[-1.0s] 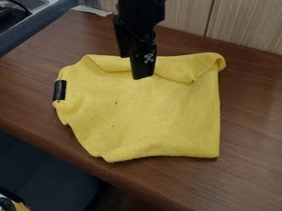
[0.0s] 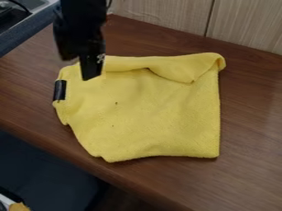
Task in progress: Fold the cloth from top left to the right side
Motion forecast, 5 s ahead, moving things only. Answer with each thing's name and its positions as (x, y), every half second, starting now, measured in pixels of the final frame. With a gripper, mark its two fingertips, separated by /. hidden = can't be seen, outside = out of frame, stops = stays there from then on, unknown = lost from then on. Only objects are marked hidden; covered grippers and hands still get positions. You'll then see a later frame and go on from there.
yellow cloth: (144, 106) (144, 106) (142, 105) (140, 105) (134, 103) (139, 103) (151, 103) (163, 104) stops
black robot gripper: (70, 59)/(92, 78) (41, 87)/(66, 103) (37, 99)/(59, 110) (39, 102)/(52, 107) (37, 94)/(43, 96) (64, 88)/(70, 91) (114, 91)/(118, 94) (163, 94)/(166, 97) (173, 104)/(177, 109) (169, 100)/(181, 118) (171, 78)/(185, 103)

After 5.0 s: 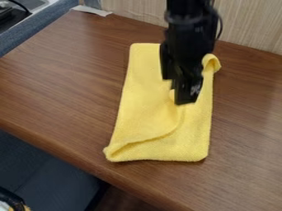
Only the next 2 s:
black robot gripper: (171, 78)/(185, 103) (166, 64)/(183, 90) (166, 61)/(182, 87) stops

